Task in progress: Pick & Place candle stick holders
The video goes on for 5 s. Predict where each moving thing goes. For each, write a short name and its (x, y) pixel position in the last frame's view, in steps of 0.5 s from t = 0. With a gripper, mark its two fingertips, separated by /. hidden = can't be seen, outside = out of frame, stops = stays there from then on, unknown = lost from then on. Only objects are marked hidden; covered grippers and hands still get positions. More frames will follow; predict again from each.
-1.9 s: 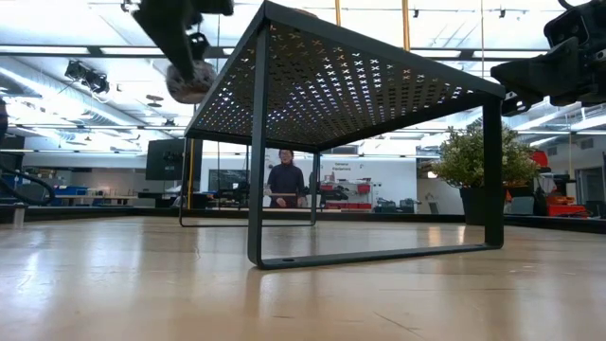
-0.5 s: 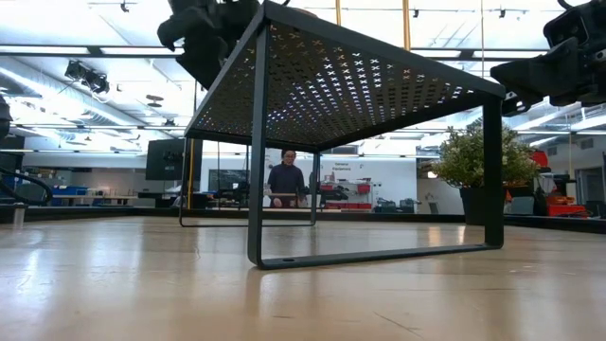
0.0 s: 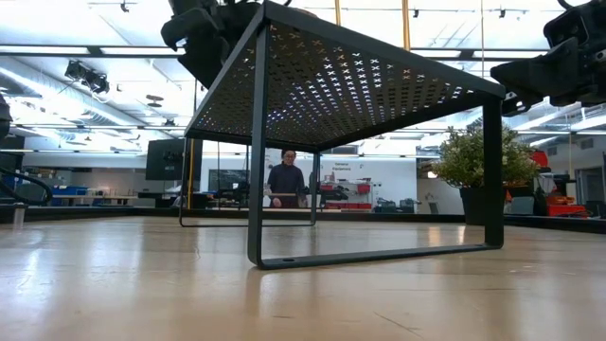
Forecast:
robot's left gripper: (247, 116)/(233, 107) (246, 119)/(229, 107) (231, 116)/(211, 104) (211, 98)/(192, 79) (185, 99)/(160, 76) (167, 110)/(139, 86) (170, 118)/(149, 92) (155, 137)/(131, 112) (147, 129)/(130, 115) (143, 105)/(142, 105) (141, 76)/(141, 76)

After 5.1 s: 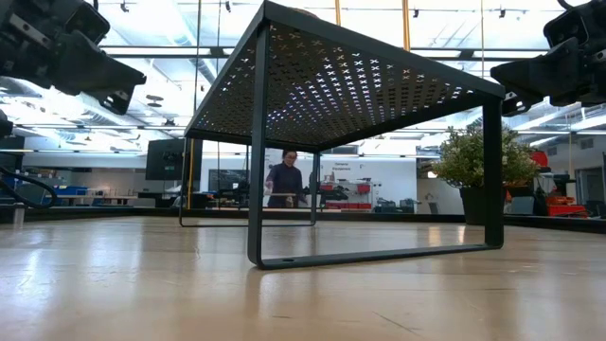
robot's left gripper: (141, 75)/(141, 75) (133, 85)/(133, 85) (137, 92)/(136, 92) stops

